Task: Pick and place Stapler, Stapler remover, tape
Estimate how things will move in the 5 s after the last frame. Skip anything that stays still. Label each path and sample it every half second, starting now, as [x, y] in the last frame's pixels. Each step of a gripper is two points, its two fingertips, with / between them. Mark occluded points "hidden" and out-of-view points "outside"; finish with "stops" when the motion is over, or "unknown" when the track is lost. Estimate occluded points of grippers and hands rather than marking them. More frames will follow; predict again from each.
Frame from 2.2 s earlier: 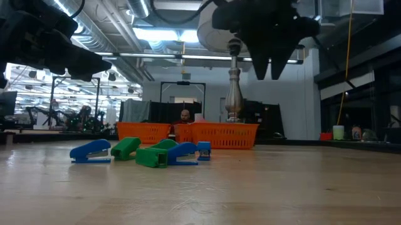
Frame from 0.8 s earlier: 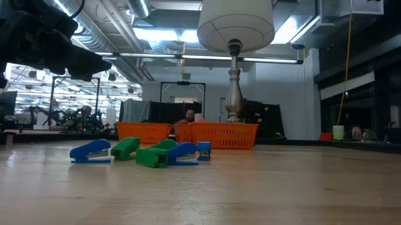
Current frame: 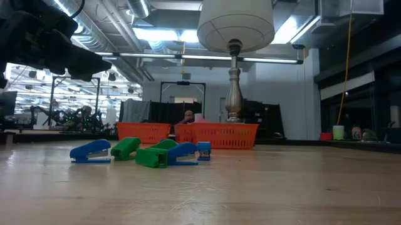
red tape roll: hidden hidden hidden hidden [340, 130] [258, 107] [242, 108] [225, 110] [220, 112] hidden hidden
right gripper: outside outside outside outside [306, 140]/[339, 135] [239, 115]/[256, 109] [228, 109]/[240, 106] [217, 103]/[225, 103] [215, 98]/[218, 98] [206, 98]/[209, 98] [198, 91]/[202, 91]

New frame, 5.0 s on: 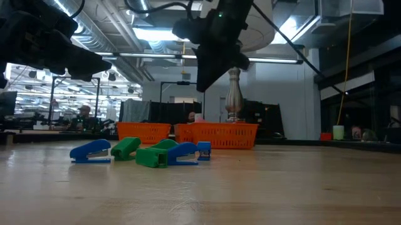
orange plastic basket: [143, 133] [143, 133] [143, 133] [143, 133] [143, 133] [143, 133] [143, 133] [143, 133] [143, 133] [147, 130] [150, 126]
left gripper: [112, 66]/[103, 61] [112, 66]/[103, 61] [112, 66]/[103, 61] [112, 66]/[103, 61] [117, 55]/[107, 47] [114, 49]/[105, 33] [121, 74]/[115, 65] [128, 100]/[126, 96] [135, 126]/[137, 128] [136, 128]/[138, 130] [137, 131]/[139, 133]
right gripper: [198, 91]/[202, 91] [184, 84]/[188, 85] [163, 82]/[166, 83] [158, 89]/[162, 91] [202, 111]/[205, 111] [243, 125]/[246, 126] [242, 116]/[245, 117] [242, 108]/[244, 109] [241, 99]/[244, 100] stops

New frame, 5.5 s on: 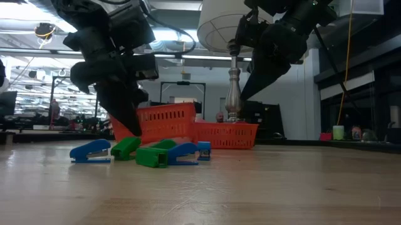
orange plastic basket: [154, 123] [170, 126] [186, 130] [202, 133] [202, 136] stops
left gripper: [138, 134]/[140, 135] [157, 134]/[159, 136] [176, 135]/[178, 136] [195, 135]/[197, 137] [198, 95]/[201, 97] [165, 65]/[168, 66] [129, 56]/[133, 55] [120, 57]/[122, 54] [117, 59]/[116, 55] [113, 61]/[110, 55] [113, 64]/[109, 60]
right gripper: [241, 98]/[243, 99] [251, 96]/[253, 97] [261, 93]/[264, 94] [271, 91]/[274, 92] [267, 118]/[270, 119] [258, 129]/[261, 130] [253, 135]/[256, 136] [243, 127]/[246, 129] [231, 117]/[235, 119] [220, 106]/[223, 108] [200, 61]/[204, 62]

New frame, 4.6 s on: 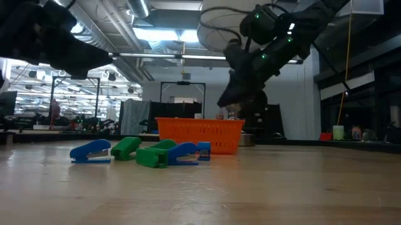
left gripper: [113, 61]/[108, 56] [113, 65]/[109, 61] [113, 70]/[110, 67] [107, 67]/[103, 64] [106, 74]/[102, 71] [108, 80]/[103, 76] stops
right gripper: [217, 104]/[221, 106] [195, 51]/[200, 51] [188, 24]/[193, 23] [194, 31]/[199, 30] [198, 41]/[203, 39] [205, 52]/[215, 52] [213, 64]/[231, 66] [211, 77]/[228, 78] [204, 110]/[220, 113] stops

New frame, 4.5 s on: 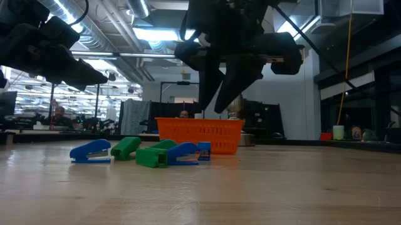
blue stapler: [204, 151] [204, 151] [204, 151] [204, 151] [204, 151] [214, 151] [214, 151] [213, 151] [212, 151] [197, 141] [175, 96]
right gripper: [201, 109]/[217, 112] [203, 109]/[220, 112] [200, 117]/[217, 121] [196, 126]/[213, 132] [191, 136]/[208, 144] [197, 149]/[212, 159] [214, 133]/[217, 134] [214, 142]/[217, 145] [213, 152]/[215, 154] [200, 145]/[202, 147] [177, 100]/[179, 102]

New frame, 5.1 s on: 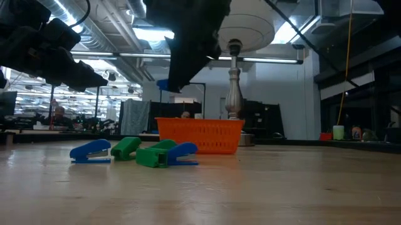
blue stapler: [170, 86] [187, 116] hidden hidden hidden hidden hidden hidden hidden hidden hidden
blue stapler: [181, 154] [181, 154] [181, 154] [181, 154] [181, 154] [181, 154] [181, 154] [181, 154] [180, 154] [177, 153] [183, 127]
right gripper: [172, 89]/[174, 92] [187, 121]/[189, 123] [189, 119]/[191, 121] [190, 117]/[193, 118] [185, 92]/[187, 94] [184, 86]/[187, 88] [185, 104]/[193, 102] [187, 122]/[199, 117] [185, 141]/[195, 141] [184, 154]/[190, 158] [190, 129]/[196, 132]

